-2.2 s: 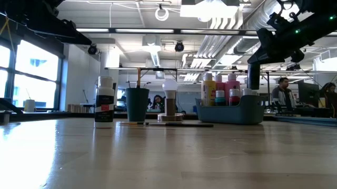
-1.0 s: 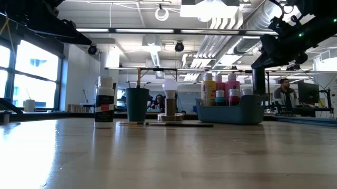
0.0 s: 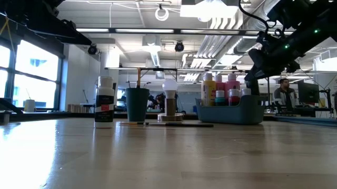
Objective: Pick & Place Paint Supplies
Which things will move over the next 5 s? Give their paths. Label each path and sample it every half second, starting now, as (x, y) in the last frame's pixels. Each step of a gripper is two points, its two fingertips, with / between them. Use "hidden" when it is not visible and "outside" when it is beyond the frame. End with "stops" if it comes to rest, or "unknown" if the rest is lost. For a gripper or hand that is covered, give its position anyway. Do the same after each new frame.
black paint bottle with white cap: (253, 91) (250, 98) (247, 103) stops
robot's left gripper: (90, 32)/(77, 23) (90, 32)/(77, 23) (90, 32)/(77, 23) (90, 32)/(77, 23) (90, 32)/(77, 22) (90, 32)/(77, 22) (90, 32)/(77, 22) (90, 32)/(77, 22) (90, 31)/(78, 20) (94, 19)/(82, 1) (94, 20)/(81, 1)
robot's right gripper: (247, 79)/(251, 79) (243, 86)/(247, 86) (241, 89)/(246, 88) (241, 85)/(247, 84) (242, 57)/(246, 58) (243, 17)/(238, 27) (238, 27)/(235, 34) (237, 29)/(234, 36) (223, 25)/(221, 31) (219, 24)/(217, 31) (220, 27)/(217, 34)

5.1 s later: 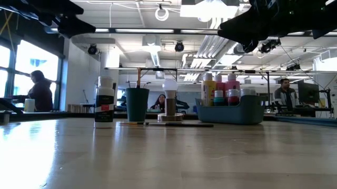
robot's left gripper: (95, 18)/outside (99, 27)/(91, 13) (99, 27)/(93, 16) (104, 24)/(99, 12) (106, 26)/(102, 16) (109, 26)/(108, 16) (123, 51)/(125, 42) (131, 58)/(134, 50) (128, 59)/(130, 52) (114, 58)/(115, 53) (93, 57)/(84, 48)
robot's right gripper: (220, 28)/(217, 34) (220, 29)/(218, 35) (220, 30)/(218, 36) (221, 34)/(219, 40) (221, 34)/(219, 40) (221, 34)/(218, 39) (220, 33)/(218, 38) (221, 35)/(219, 40) (221, 36)/(219, 41) stops

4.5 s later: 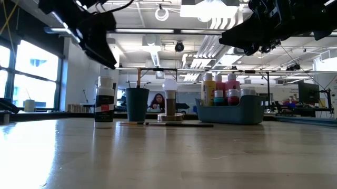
white paint bottle with black label: (104, 102) (104, 102) (104, 102) (104, 102) (104, 102) (104, 102) (104, 102) (104, 102) (104, 102) (108, 102) (114, 102)
robot's left gripper: (114, 58)/(115, 53) (93, 57)/(84, 48) (77, 81)/(61, 73) (74, 81)/(63, 77) (68, 85)/(67, 84) (71, 76)/(70, 75) (73, 84)/(73, 84) (77, 93)/(77, 93) (84, 98)/(84, 98) (91, 100)/(91, 100) (100, 106)/(100, 106)

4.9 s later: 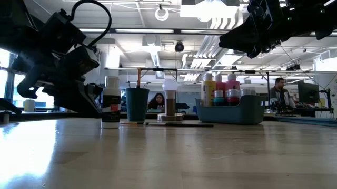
white paint bottle with black label: (111, 102) (126, 103) (140, 103) (151, 103) (160, 103) (169, 103) (176, 104) stops
robot's left gripper: (98, 104)/(98, 104) (113, 107)/(113, 107) (127, 110)/(127, 110) (140, 109)/(140, 109) (141, 104)/(141, 104) (157, 109)/(157, 109) (165, 107)/(165, 107) stops

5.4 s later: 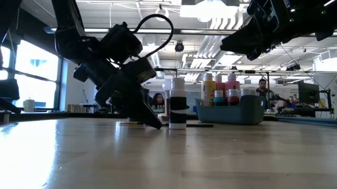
white paint bottle with black label: (177, 104) (182, 104) (182, 104) (183, 104) (183, 104) (183, 104) (183, 104) (195, 104) (206, 104) stops
robot's left gripper: (159, 115)/(159, 115) (169, 103)/(169, 103) (170, 102)/(170, 102) (171, 101)/(171, 101) (163, 113)/(163, 113) (159, 116)/(159, 116) (165, 111)/(165, 111) (183, 118)/(183, 118) (194, 111)/(194, 111) (181, 100)/(181, 100) (178, 81)/(178, 81)

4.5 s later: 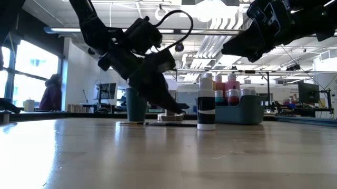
robot's left gripper: (181, 100)/(181, 100) (178, 81)/(178, 81) (154, 69)/(154, 69) (124, 58)/(124, 58) (115, 56)/(115, 56) (113, 67)/(112, 66) (116, 61)/(116, 59) (119, 71)/(119, 70) (122, 91)/(121, 90) (121, 94)/(120, 92) (122, 113)/(122, 112)

